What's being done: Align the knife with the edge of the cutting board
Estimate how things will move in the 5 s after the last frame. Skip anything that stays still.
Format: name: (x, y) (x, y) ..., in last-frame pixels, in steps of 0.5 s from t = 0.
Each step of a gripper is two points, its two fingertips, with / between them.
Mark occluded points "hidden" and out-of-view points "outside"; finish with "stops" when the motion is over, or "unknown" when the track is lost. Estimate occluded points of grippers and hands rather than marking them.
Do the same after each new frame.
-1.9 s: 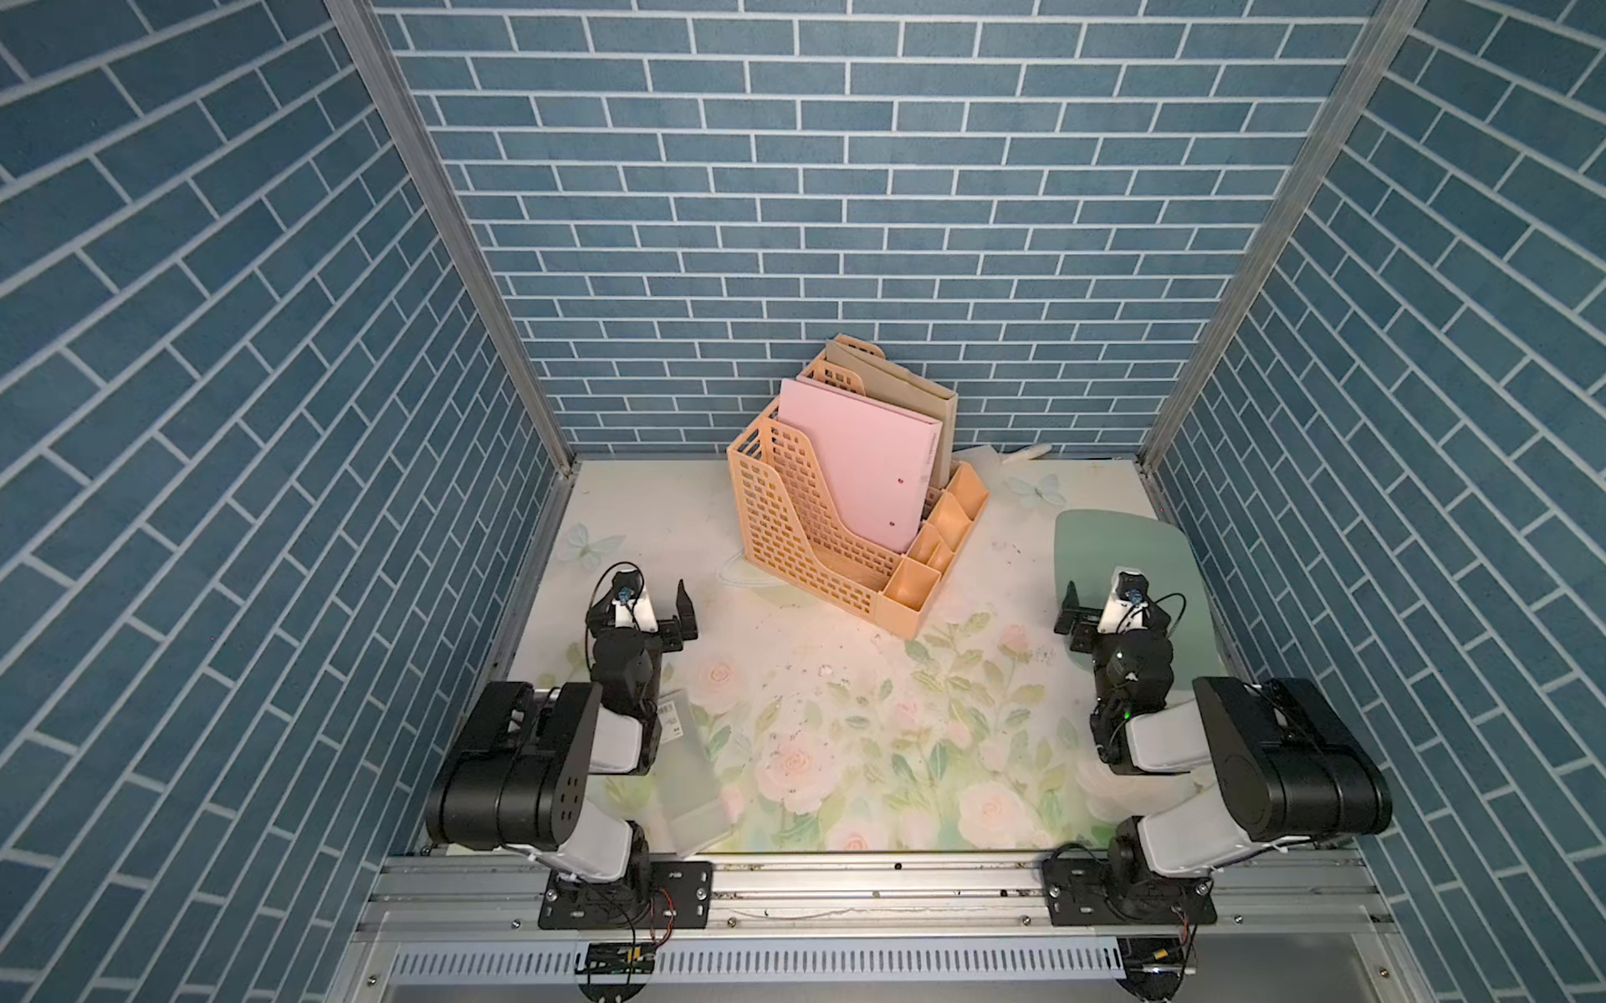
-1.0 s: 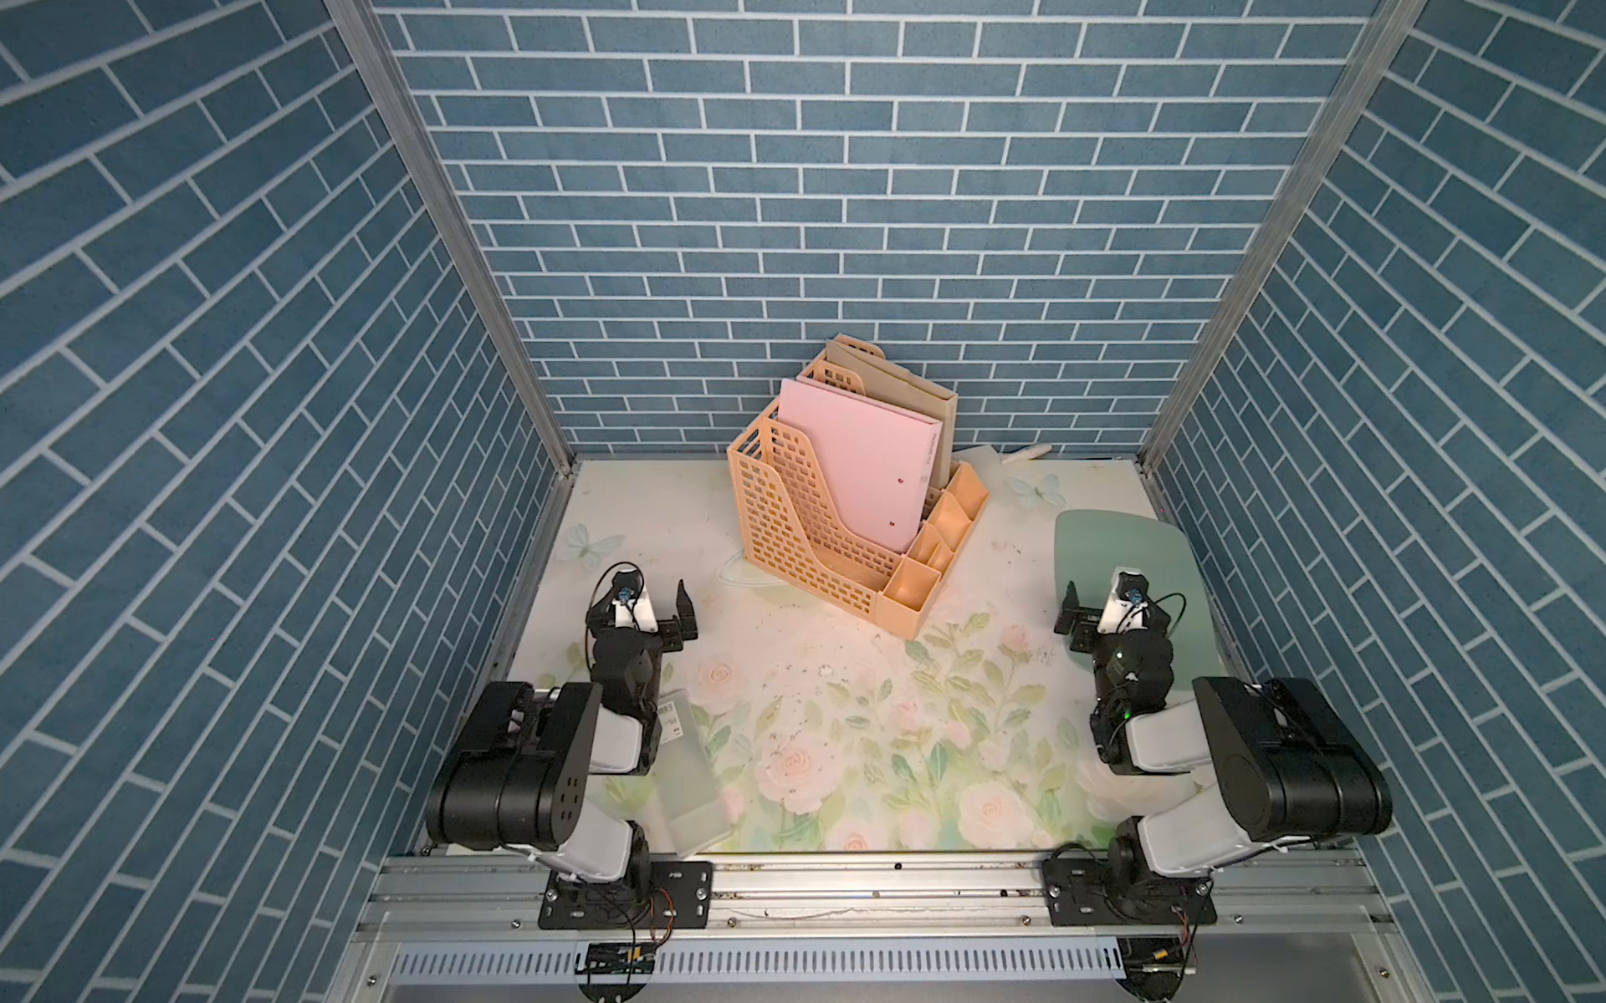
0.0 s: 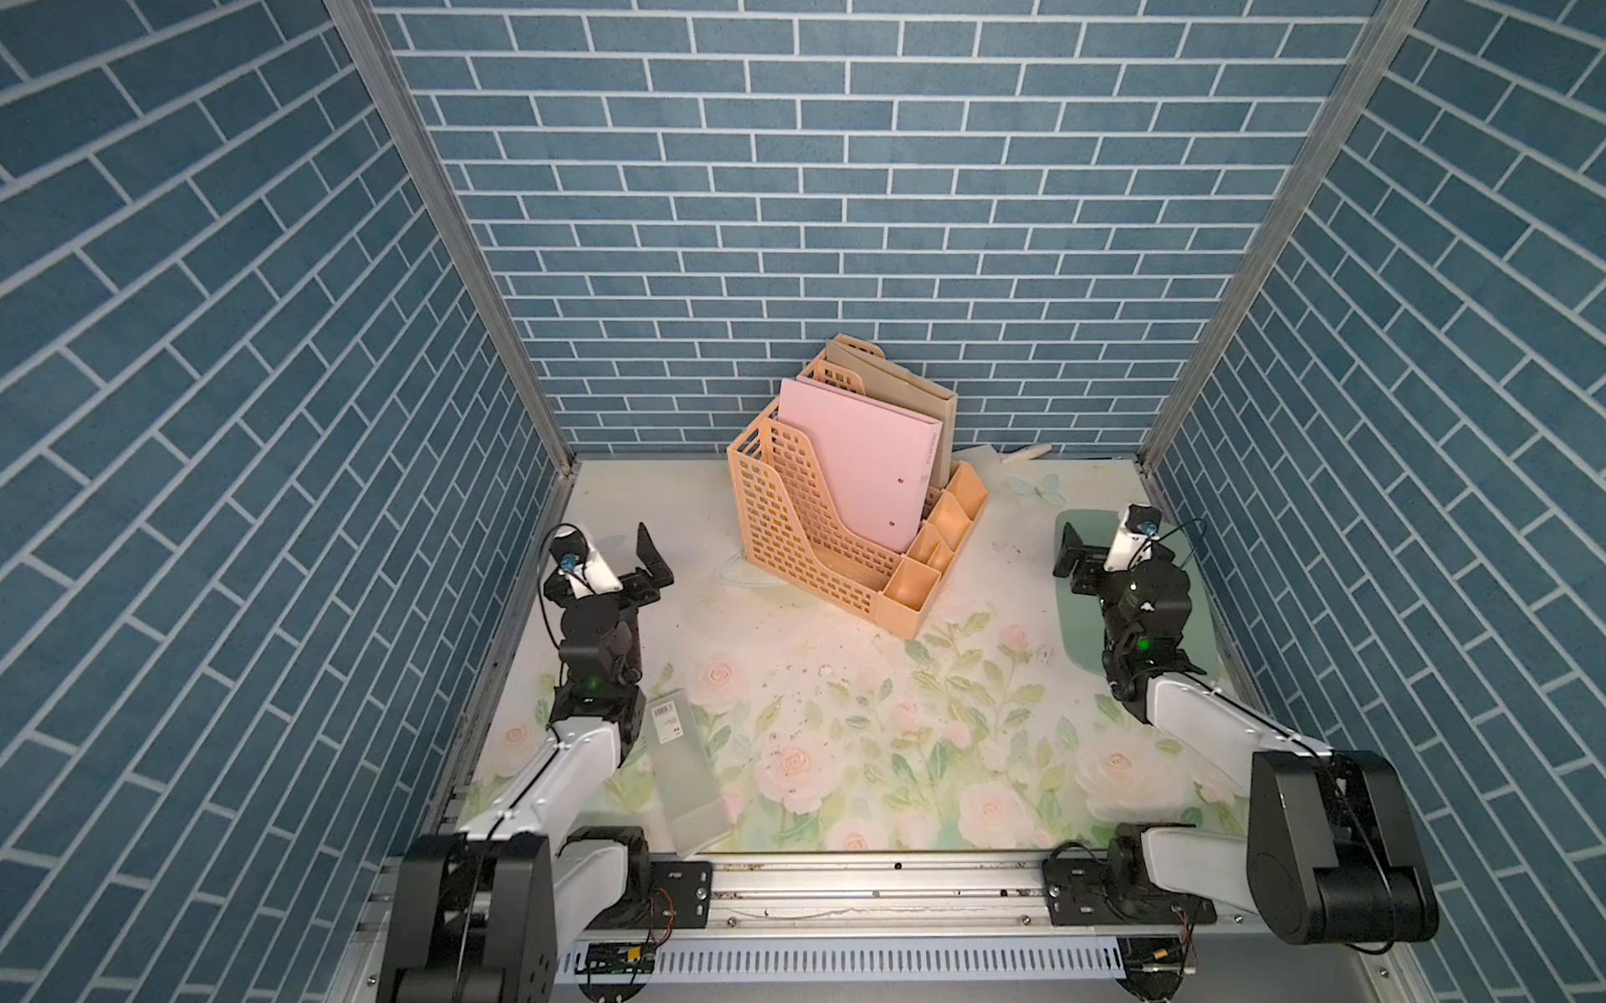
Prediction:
green cutting board: (1134, 597) (1134, 597) (1134, 597) (1134, 597) (1126, 591) (1056, 589) (965, 603) (894, 639) (886, 647) (869, 650) (850, 665)
orange file organizer: (853, 496) (853, 496) (853, 496) (853, 496) (853, 496) (845, 494) (799, 486) (785, 486) stops
pink folder: (856, 461) (856, 461) (856, 461) (856, 461) (856, 461) (850, 457) (780, 452) (755, 451) stops
brown folder: (891, 416) (891, 416) (891, 416) (891, 416) (891, 416) (887, 416) (872, 418) (850, 426) stops
robot's left gripper: (575, 549)/(642, 527) (588, 589)/(644, 553) (626, 593)/(686, 573) (642, 604)/(705, 589) (640, 610)/(703, 594) (638, 613)/(701, 597) (637, 615)/(701, 598) (637, 615)/(701, 598) (697, 618)/(755, 608) (779, 662)/(825, 660) (764, 676)/(808, 672)
robot's right gripper: (1067, 526)/(1133, 533) (1007, 572)/(1063, 575) (1073, 593)/(1130, 615) (1083, 629)/(1137, 658) (1081, 623)/(1126, 648) (944, 610)/(985, 622) (836, 600)/(873, 606) (751, 646)/(789, 648) (880, 593)/(922, 594) (954, 613)/(995, 624) (912, 657)/(951, 659)

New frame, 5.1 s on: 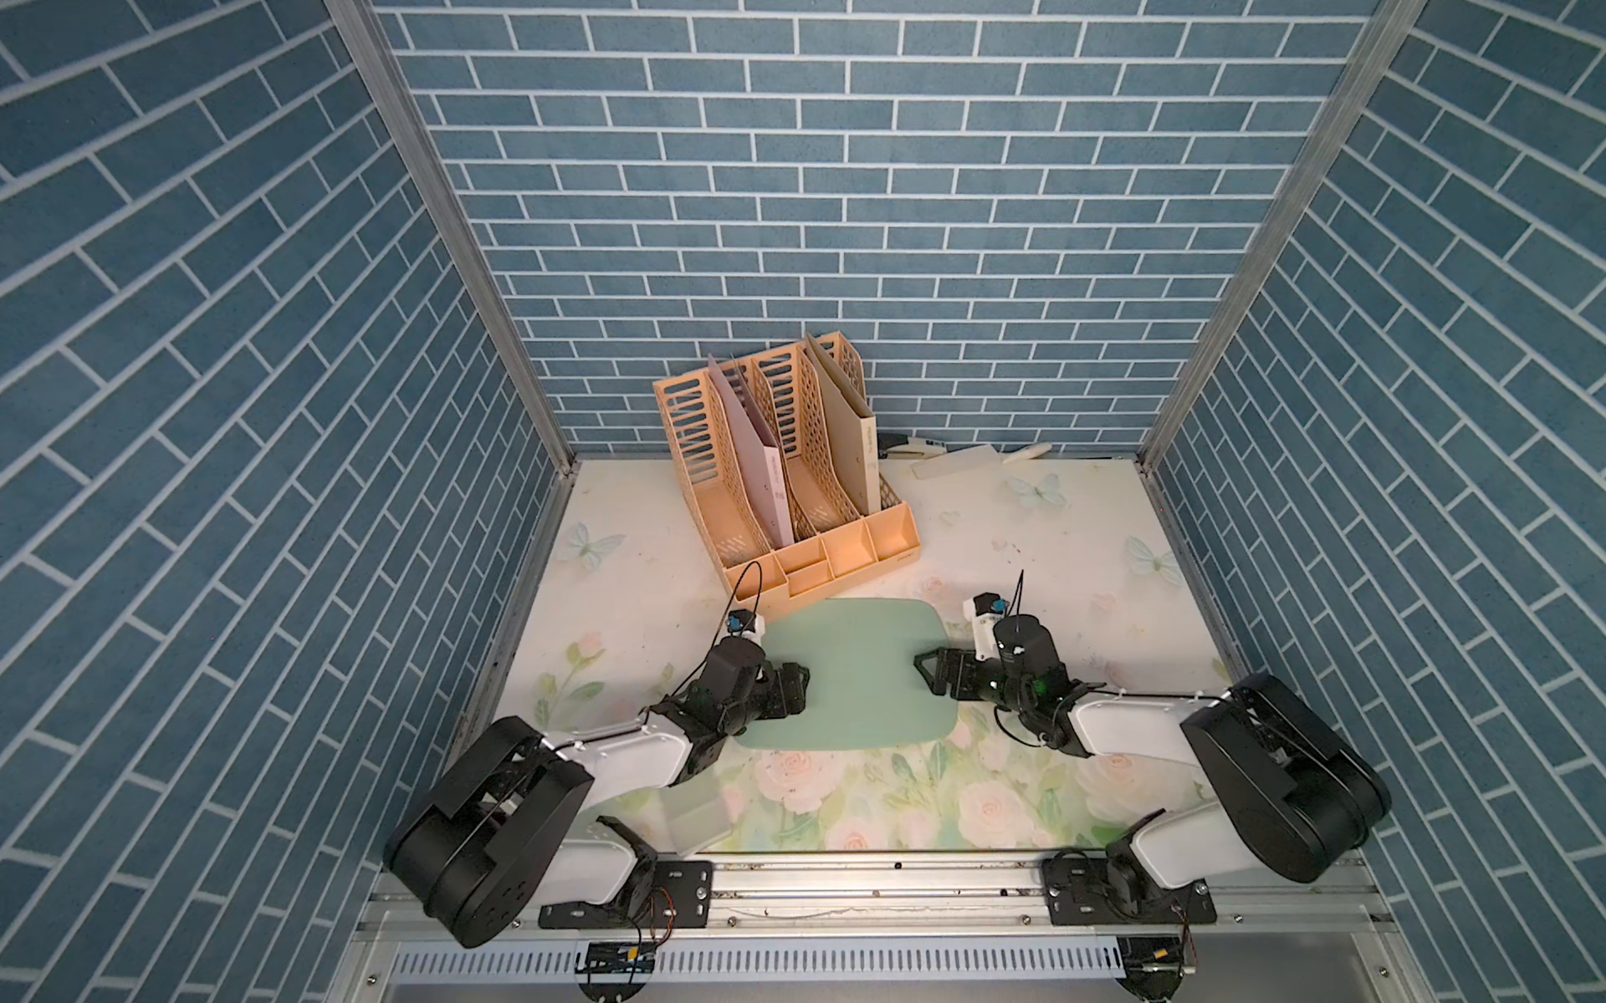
green cutting board: (846, 672) (876, 687) stops
robot's left gripper: (765, 681)/(809, 677) (796, 694)/(843, 694) (792, 708)/(842, 708) (791, 696)/(845, 697) (789, 695)/(845, 696) (796, 685)/(856, 687) (781, 639)/(841, 637) (740, 667)/(796, 657) (739, 698)/(792, 686) stops
robot's right gripper: (915, 663)/(953, 666) (941, 673)/(984, 679) (940, 674)/(981, 681) (941, 676)/(981, 685) (940, 676)/(980, 685) (941, 675)/(984, 687) (967, 651)/(1007, 669) (970, 652)/(1007, 671) (958, 656)/(992, 673) (947, 654)/(980, 668) (944, 649)/(976, 663)

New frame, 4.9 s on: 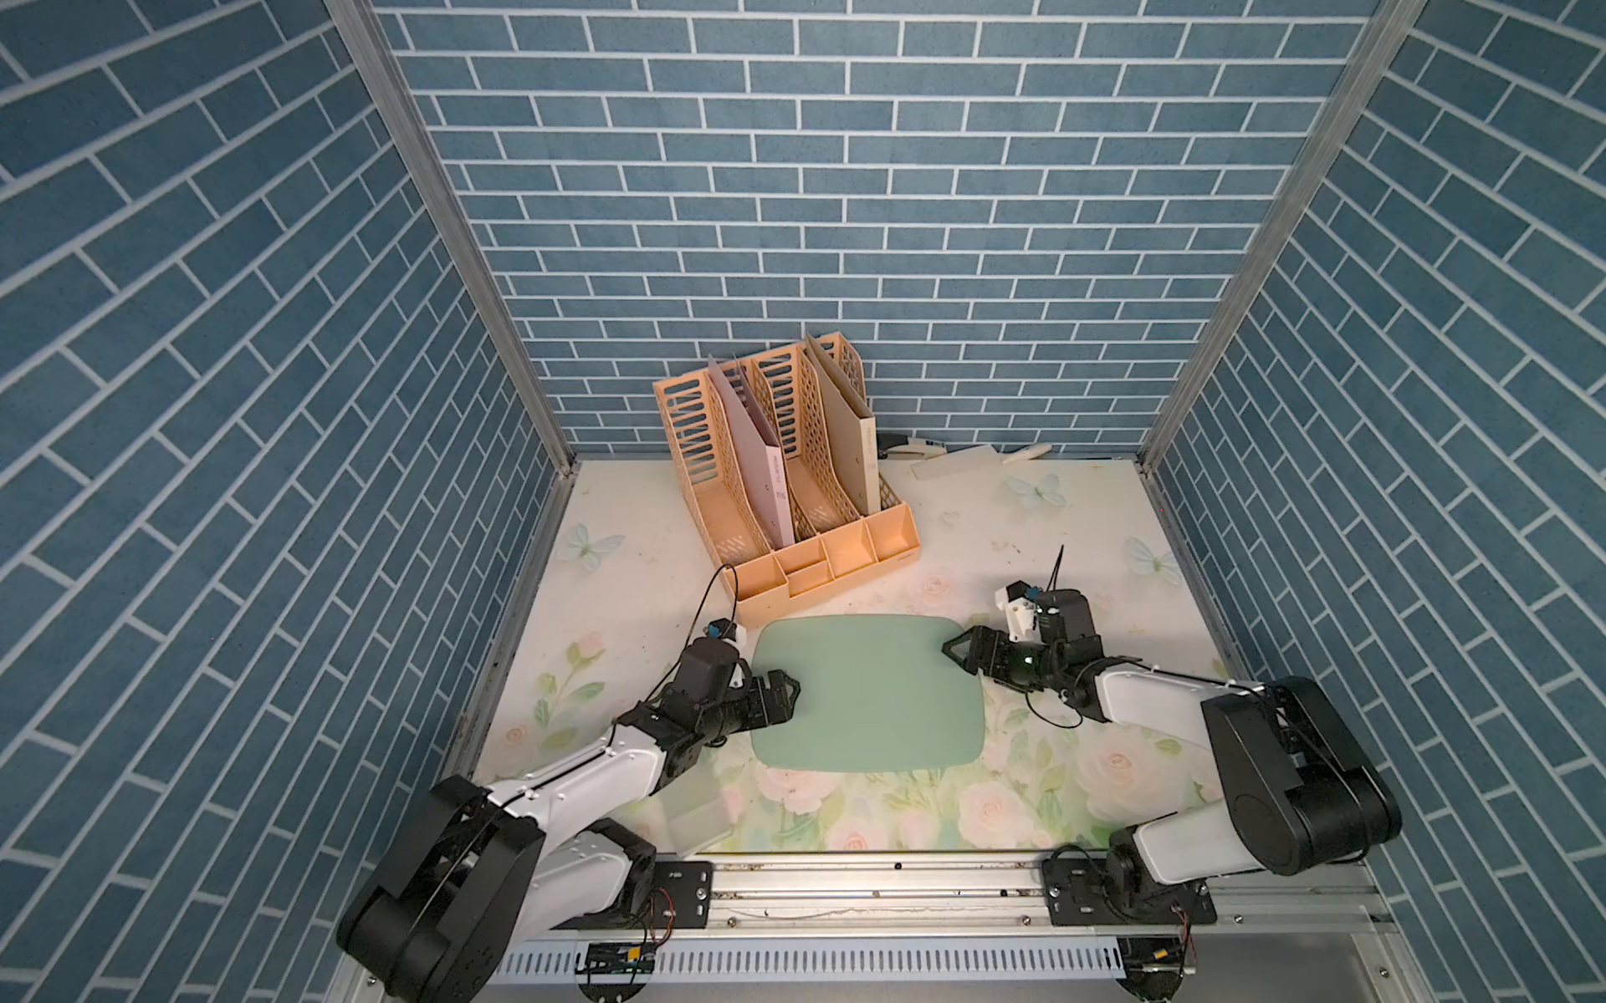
robot's left gripper: (749, 699)/(799, 688) (748, 698)/(799, 688) (750, 690)/(802, 680) (751, 687)/(802, 677) (751, 691)/(802, 680) (737, 634)/(795, 623) (695, 631)/(757, 618) stops
robot's right gripper: (944, 649)/(977, 663) (944, 648)/(976, 662) (943, 645)/(976, 659) (942, 642)/(976, 657) (943, 644)/(977, 659) (967, 615)/(1009, 637) (988, 557)/(1011, 588) (986, 476)/(993, 506) (987, 456)/(987, 484) (984, 446)/(983, 472) (980, 445)/(980, 466)

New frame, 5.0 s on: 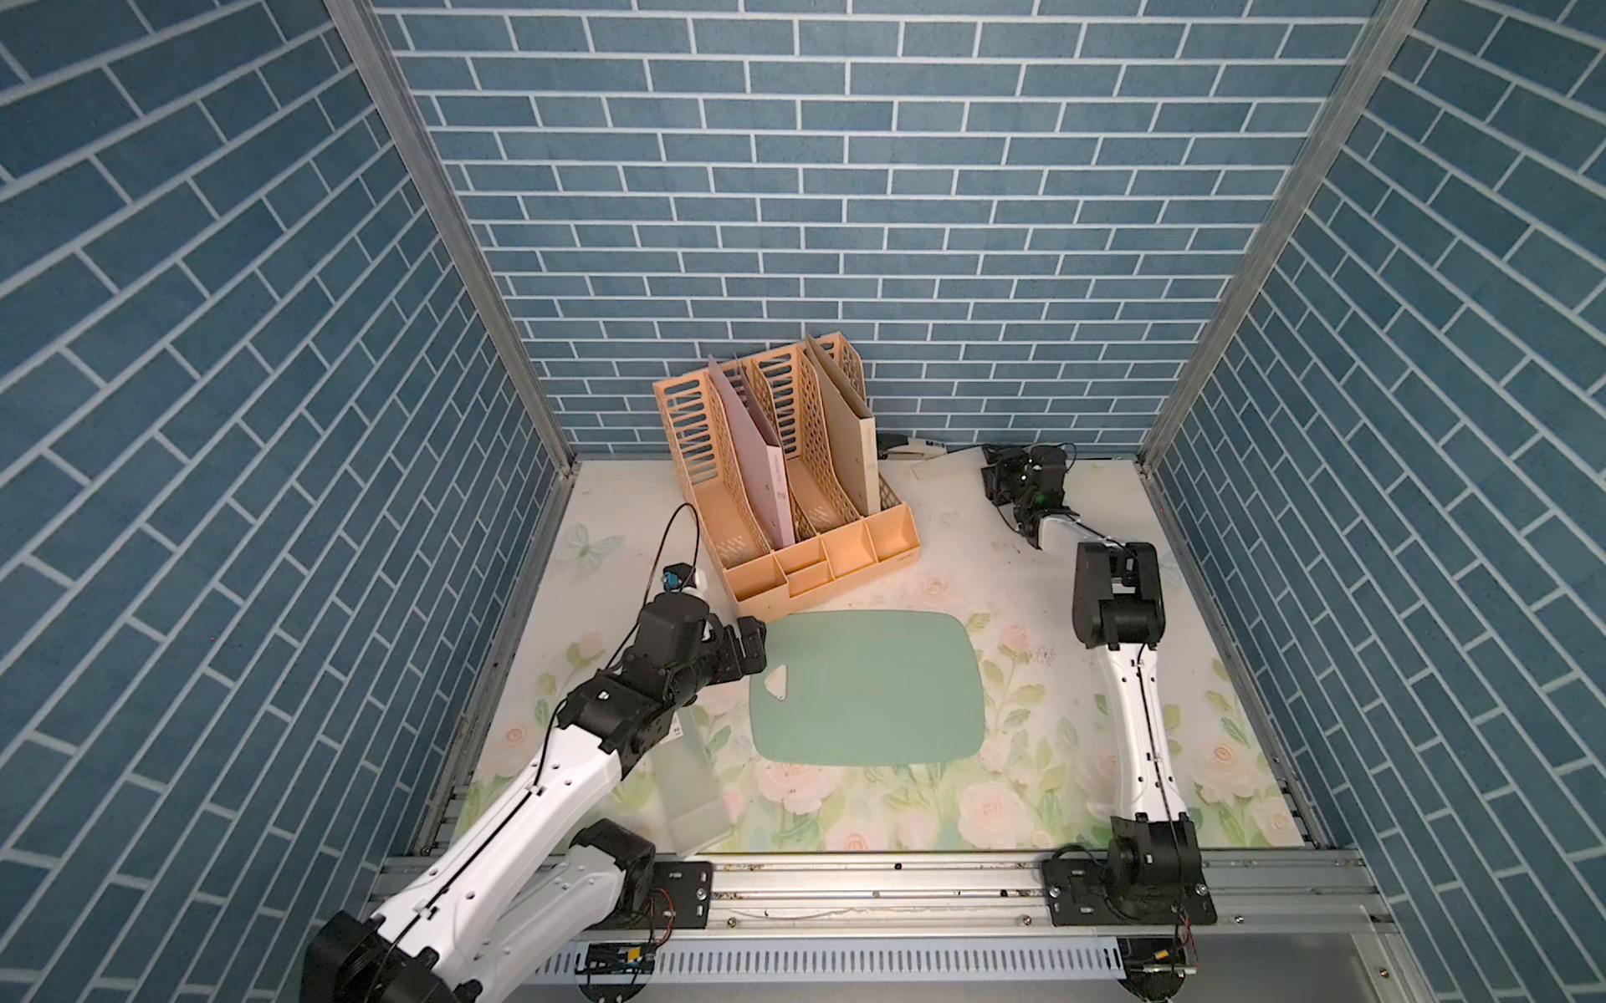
cream knife: (974, 461) (974, 463) (975, 464) (976, 464) (976, 464) (976, 464) (969, 464) (961, 466) (969, 464) (993, 484) (1025, 569)
robot's right gripper: (980, 445)/(980, 466) (979, 455)/(979, 456) (984, 474)/(984, 475) (1003, 478)/(1004, 497) (1007, 460)/(1007, 480) (998, 453)/(998, 472) (984, 450)/(984, 466) (975, 452)/(975, 459) (977, 463)/(977, 464) (998, 487)/(998, 488) (1043, 568)/(1043, 569)

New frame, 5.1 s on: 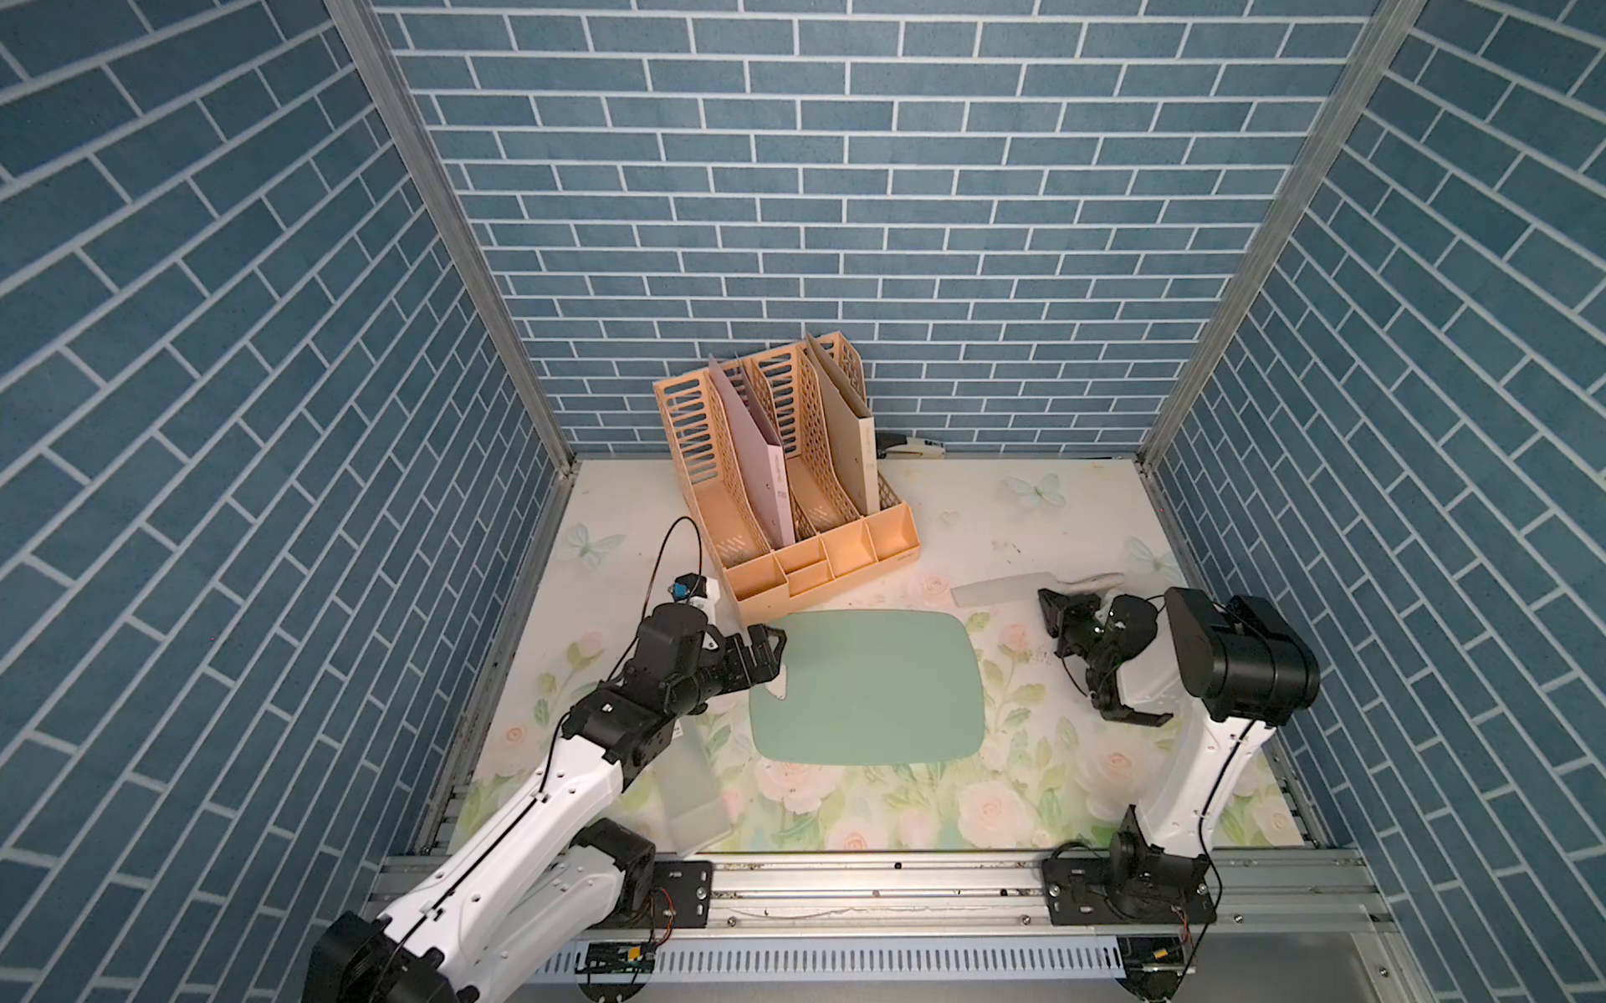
cream knife: (1031, 589) (1024, 650) (1021, 649) (1021, 649) (1021, 649) (1021, 649) (1021, 649) (1023, 651) (1024, 656) (1032, 629) (1048, 575)
robot's right gripper: (1041, 592)/(1041, 594) (1039, 654)/(1037, 661) (1024, 647)/(1037, 677) (1026, 622)/(1057, 637) (1021, 617)/(1049, 579) (1039, 682)/(1051, 633) (1053, 693)/(1065, 646) (1054, 688)/(1067, 646) (1058, 683)/(1065, 664) (1052, 655)/(1064, 640) (1056, 597)/(1077, 597)

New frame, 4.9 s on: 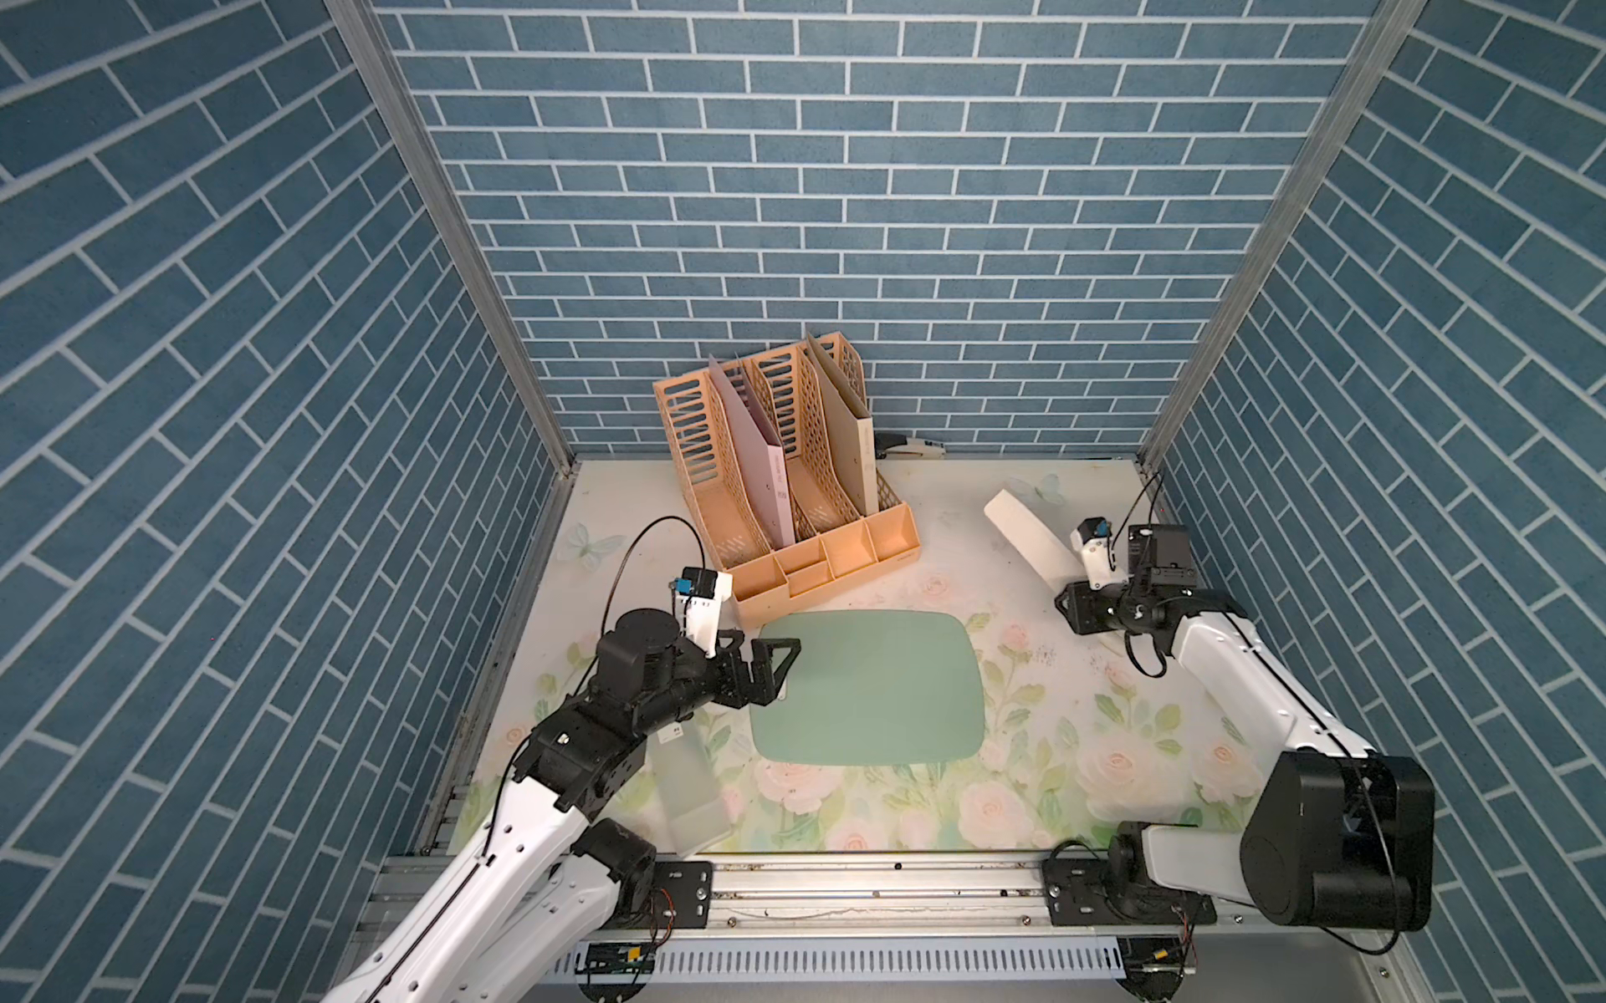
cream knife: (1054, 562) (1014, 662) (986, 696) (971, 718) (970, 722) (966, 722) stops
robot's right gripper: (1058, 602)/(1078, 599) (1002, 688)/(1020, 700) (962, 730)/(980, 744) (956, 738)/(973, 752) (955, 743)/(971, 757) (951, 741)/(968, 755) (952, 741)/(969, 755) (952, 740)/(970, 754) (957, 744)/(975, 757) (951, 746)/(971, 759) (942, 746)/(960, 761)

